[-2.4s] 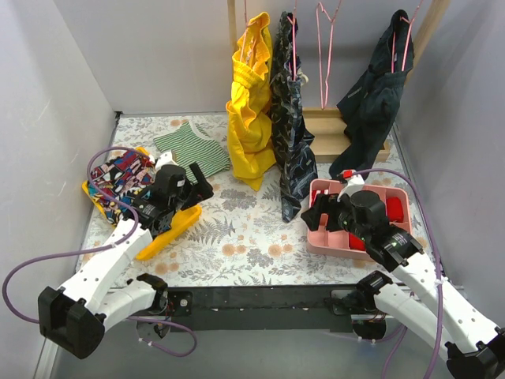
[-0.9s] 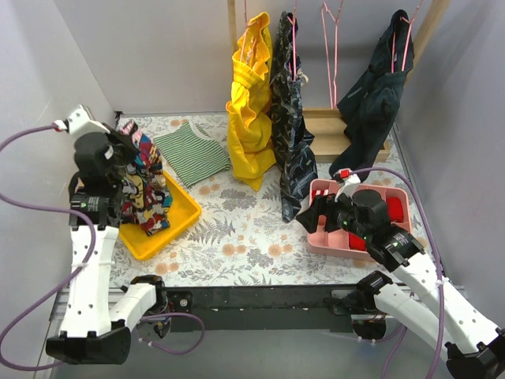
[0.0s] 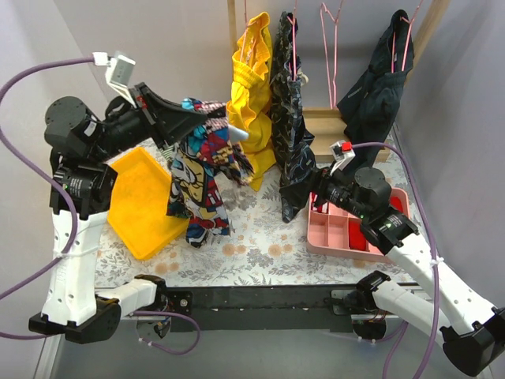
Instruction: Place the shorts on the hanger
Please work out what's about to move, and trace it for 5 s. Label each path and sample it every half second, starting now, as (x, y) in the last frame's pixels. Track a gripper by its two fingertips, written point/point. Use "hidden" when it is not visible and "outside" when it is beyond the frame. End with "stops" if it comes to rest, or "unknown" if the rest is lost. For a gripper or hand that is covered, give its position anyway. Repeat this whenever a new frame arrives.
colorful comic-print shorts: (204, 167) (221, 182) (222, 184) (225, 188) (265, 195) (269, 211) (271, 218) stops
robot's left gripper: (206, 113)/(207, 114) (230, 132)/(230, 133) (234, 137)/(235, 138) (237, 140)/(237, 141) (241, 176)/(242, 176) (224, 220)/(237, 213) (229, 260)/(239, 254) (254, 261)/(267, 256) (257, 248)/(271, 244) (255, 261)/(270, 260) (253, 256)/(264, 253)
robot's right gripper: (281, 188)/(298, 181) (261, 198)/(277, 187) (263, 187)/(276, 182) (268, 184)/(269, 184) (318, 151)/(318, 151) (294, 179)/(294, 179) stops

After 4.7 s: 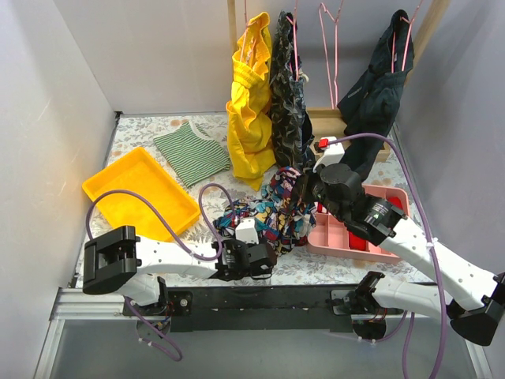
colorful comic-print shorts: (270, 218) (270, 215) (271, 212) (271, 212) (270, 212) (259, 210) (242, 200) (239, 203) (236, 203) (234, 203) (243, 199)
robot's left gripper: (253, 264)/(268, 263) (252, 253)/(263, 250) (237, 242)/(247, 240) (246, 233)/(253, 231) (247, 237)/(251, 237) (214, 178)/(216, 177) (225, 146)/(227, 146) (235, 147)/(237, 147) (236, 151)/(238, 152) (233, 153)/(235, 154) (228, 151)/(230, 152)
robot's right gripper: (294, 179)/(294, 179) (296, 179)/(296, 179) (297, 180)/(297, 180) (296, 181)/(296, 181) (296, 184)/(296, 184) (297, 188)/(297, 188) (286, 215)/(300, 211) (264, 229)/(279, 219) (254, 227)/(270, 217) (250, 220)/(265, 211) (253, 219)/(265, 212)

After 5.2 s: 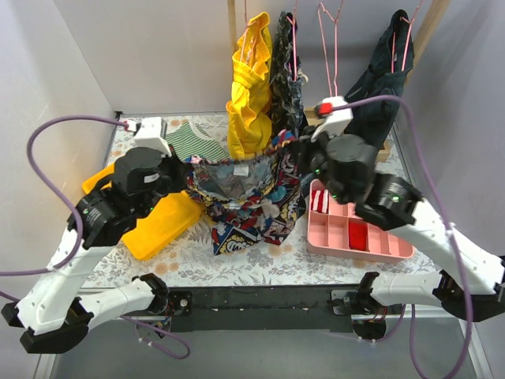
colorful comic-print shorts: (248, 197) (242, 214) (244, 219) stops
pink wire hanger: (330, 41) (335, 41) (327, 41) (334, 41) (330, 41) (331, 41) (334, 41) (331, 42) (332, 43) (340, 43) (348, 51)
robot's left gripper: (186, 165)/(188, 165) (195, 182)/(197, 182) (218, 200)/(220, 200) stops
robot's right gripper: (289, 142)/(289, 142) (293, 174)/(293, 174) (293, 206)/(302, 204) (317, 111)/(339, 108) (339, 60)/(358, 59) (333, 64)/(349, 63) (326, 81)/(338, 80) (333, 79)/(340, 78) (338, 75)/(338, 75) (348, 68)/(348, 68) (352, 92)/(352, 92)

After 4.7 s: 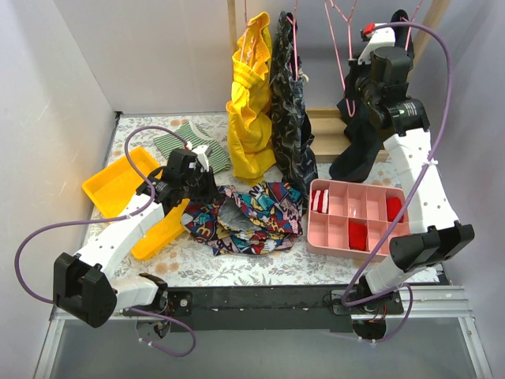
pink wire hanger: (344, 43) (347, 77) (336, 169) (316, 204) (299, 209) (283, 215) (263, 214) (244, 210) (231, 211) (228, 212) (227, 214)
robot's left gripper: (220, 198)/(222, 198) (220, 195)/(221, 195) (221, 193)/(222, 192) (221, 189)/(223, 189) (220, 188)/(221, 187) (219, 187)/(220, 187) (219, 186)/(220, 186) (211, 187)/(215, 188) (208, 200)/(219, 204) (229, 191)/(243, 198) (231, 189)/(233, 190)
robot's right gripper: (348, 78)/(348, 78) (359, 107)/(359, 107) (346, 208)/(346, 208) (337, 241)/(337, 241) (323, 239)/(323, 239) (309, 244)/(309, 244) (287, 242)/(287, 242) (265, 238)/(265, 238) (255, 235)/(255, 235) stops

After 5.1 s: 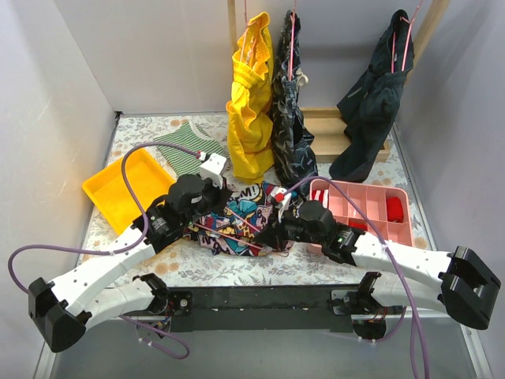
colorful comic-print shorts: (235, 220) (238, 220) (238, 220) (238, 220) (238, 219) (237, 219) (234, 217) (228, 211) (227, 209) (233, 199) (242, 207)
pink wire hanger: (226, 215) (224, 218) (222, 218) (221, 217) (221, 216) (219, 212) (212, 203) (205, 191) (202, 184) (214, 166) (227, 170)
robot's left gripper: (230, 190)/(232, 191) (222, 187)/(224, 188) (218, 185)/(220, 186) (219, 186)/(220, 187) (219, 186)/(221, 187) (218, 182)/(220, 183) (208, 172)/(210, 173) (195, 166)/(198, 166) (192, 159)/(195, 159) (205, 131)/(208, 131) (221, 120)/(223, 121)
robot's right gripper: (254, 237)/(255, 235) (277, 212)/(291, 203) (276, 236)/(291, 229) (262, 242)/(277, 232) (258, 238)/(273, 227) (268, 228)/(270, 226) (272, 217)/(272, 217) (274, 209)/(274, 209) (262, 201)/(262, 201) (249, 169)/(249, 169) (264, 154)/(264, 154)

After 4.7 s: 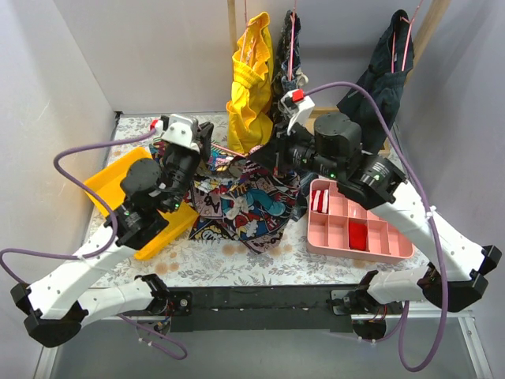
colorful comic-print shorts: (237, 194) (245, 215) (249, 231) (249, 233) (249, 232) (251, 230) (257, 222) (269, 212) (279, 206) (282, 202) (299, 195)
pink wire hanger: (221, 156) (232, 180) (238, 197) (240, 199) (240, 198) (247, 194) (262, 186) (291, 175) (307, 165) (302, 156) (323, 139)
robot's left gripper: (212, 123)/(214, 123) (226, 134)/(229, 136) (237, 162)/(239, 163) (239, 164)/(241, 165) (240, 165)/(242, 166) (235, 156)/(252, 169) (224, 144)/(253, 167) (176, 135)/(208, 132) (178, 134)/(193, 121) (217, 159)/(229, 149) (258, 194)/(270, 190)
robot's right gripper: (250, 156)/(250, 156) (269, 172)/(276, 165) (278, 212)/(289, 194) (268, 240)/(278, 220) (266, 226)/(267, 224) (274, 225)/(275, 224) (286, 222)/(286, 222) (313, 220)/(314, 220) (329, 221)/(329, 221) (323, 212)/(324, 212) (335, 196)/(336, 195)

